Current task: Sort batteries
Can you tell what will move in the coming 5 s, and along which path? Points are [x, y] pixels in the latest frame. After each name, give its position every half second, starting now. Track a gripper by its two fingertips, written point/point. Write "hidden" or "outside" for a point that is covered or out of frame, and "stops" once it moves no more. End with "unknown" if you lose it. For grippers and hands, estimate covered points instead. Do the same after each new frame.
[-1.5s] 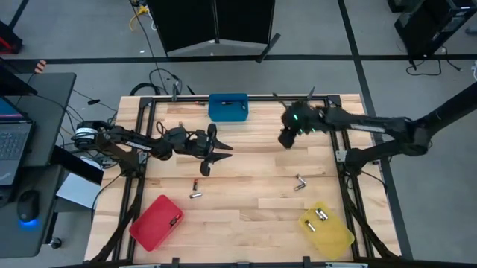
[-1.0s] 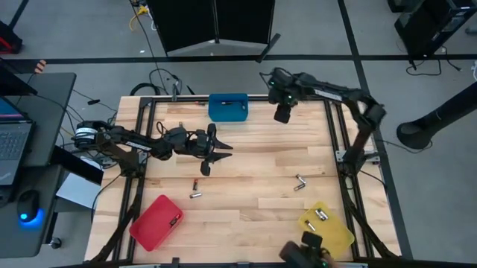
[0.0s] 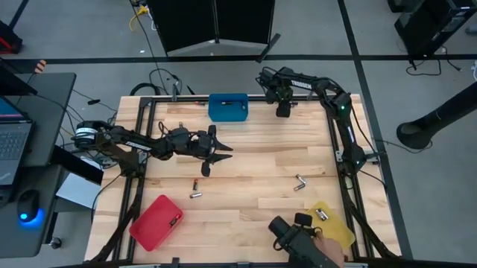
robot's right gripper: [287, 108]/[288, 102] [285, 109]/[286, 105] [285, 110]/[286, 105] [285, 110]/[286, 105] [289, 107]/[289, 105] [290, 107]/[290, 105] [283, 101]/[283, 99] [259, 103]/[259, 100] [250, 135]/[250, 133] [289, 179]/[290, 177] [315, 216]/[317, 214]

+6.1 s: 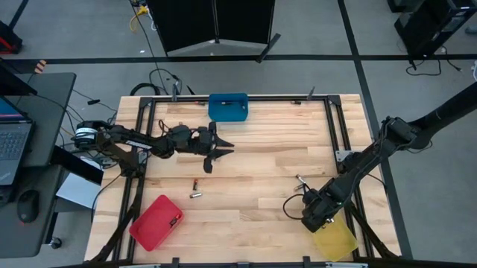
robot's left gripper: [234, 146]/[234, 151] [235, 142]/[235, 143] [215, 115]/[215, 115] [197, 105]/[197, 105] [198, 107]/[198, 107] [198, 103]/[199, 107] [202, 103]/[202, 103] [202, 100]/[202, 100] [200, 101]/[200, 101] stops
robot's right gripper: [320, 224]/[325, 220] [325, 210]/[327, 207] [299, 177]/[299, 177] [283, 170]/[283, 170] stops

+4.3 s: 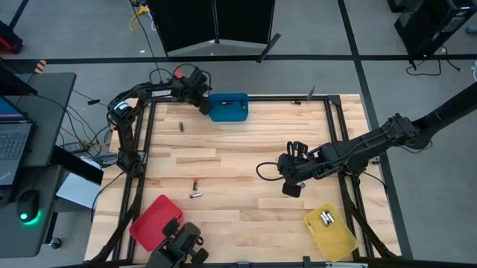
robot's left gripper: [200, 102]/[200, 102] [198, 105]/[198, 105] [191, 108]/[192, 109] [194, 118]/[193, 123] [189, 120]/[188, 126] [188, 119]/[187, 125] [184, 121]/[184, 126] [190, 121]/[190, 122] [191, 137]/[191, 139] [182, 160]/[183, 162] [179, 174]/[180, 175]
robot's right gripper: [282, 170]/[282, 170] [282, 170]/[282, 170] [282, 170]/[283, 170] [283, 171]/[283, 171] [283, 172]/[283, 171] [283, 172]/[283, 172] [283, 172]/[283, 172] [282, 168]/[282, 168] [259, 158]/[259, 158] [247, 116]/[247, 116] [240, 104]/[240, 104]

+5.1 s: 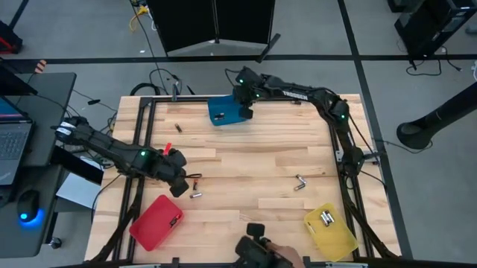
robot's left gripper: [179, 175]/[179, 176] [178, 175]/[179, 177] [177, 178]/[178, 179] [167, 205]/[168, 207] [162, 209]/[164, 210] [164, 208]/[166, 209] [165, 209]/[168, 212] [169, 201]/[173, 207] [198, 190]/[198, 190] [192, 192]/[192, 197] [191, 190]/[192, 197]
robot's right gripper: [239, 102]/[239, 102] [247, 102]/[247, 102] [247, 99]/[247, 99] [249, 112]/[249, 112] [266, 132]/[266, 132] [271, 141]/[271, 140] [271, 140]/[271, 140] [270, 139]/[270, 139] [274, 148]/[274, 147] [276, 154]/[276, 154] [276, 155]/[276, 154]

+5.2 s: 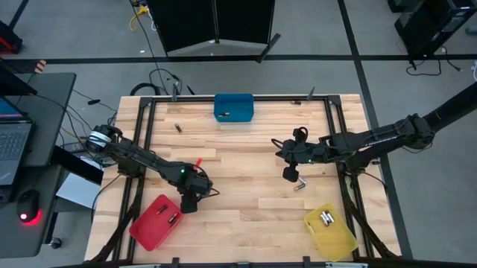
silver battery: hidden hidden hidden [239, 167] [247, 165] [254, 163] [255, 161] [255, 160] hidden hidden hidden
robot's left gripper: [191, 191]/[192, 198] [192, 194]/[192, 200] [200, 192]/[200, 194] [232, 171]/[232, 172] [250, 165]/[250, 167] [255, 166]/[255, 168] [255, 166]/[255, 168] [257, 158]/[255, 164] [256, 151]/[255, 158] [255, 139]/[254, 146] [254, 138]/[254, 146]
robot's right gripper: [276, 155]/[276, 154] [277, 155]/[277, 155] [274, 159]/[274, 159] [260, 166]/[260, 166] [253, 164]/[253, 159] [251, 166]/[252, 159] [251, 164]/[251, 161] [255, 161]/[255, 158] [280, 177]/[281, 175] [309, 219]/[311, 217] [320, 226]/[323, 224]

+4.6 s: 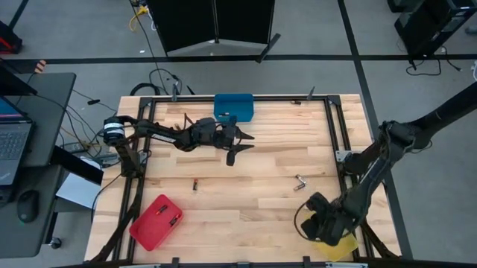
robot's left gripper: [254, 138]/[254, 146] [254, 138]/[254, 145] [254, 138]/[254, 145] [254, 138]/[254, 145] [254, 137]/[254, 144] [252, 144]/[252, 144] [245, 143]/[245, 144] stops
robot's right gripper: [313, 223]/[316, 221] [320, 224]/[323, 222] [318, 221]/[321, 219] [320, 224]/[328, 218] [304, 180]/[305, 178] [284, 120]/[284, 120] [292, 104]/[292, 104] stops

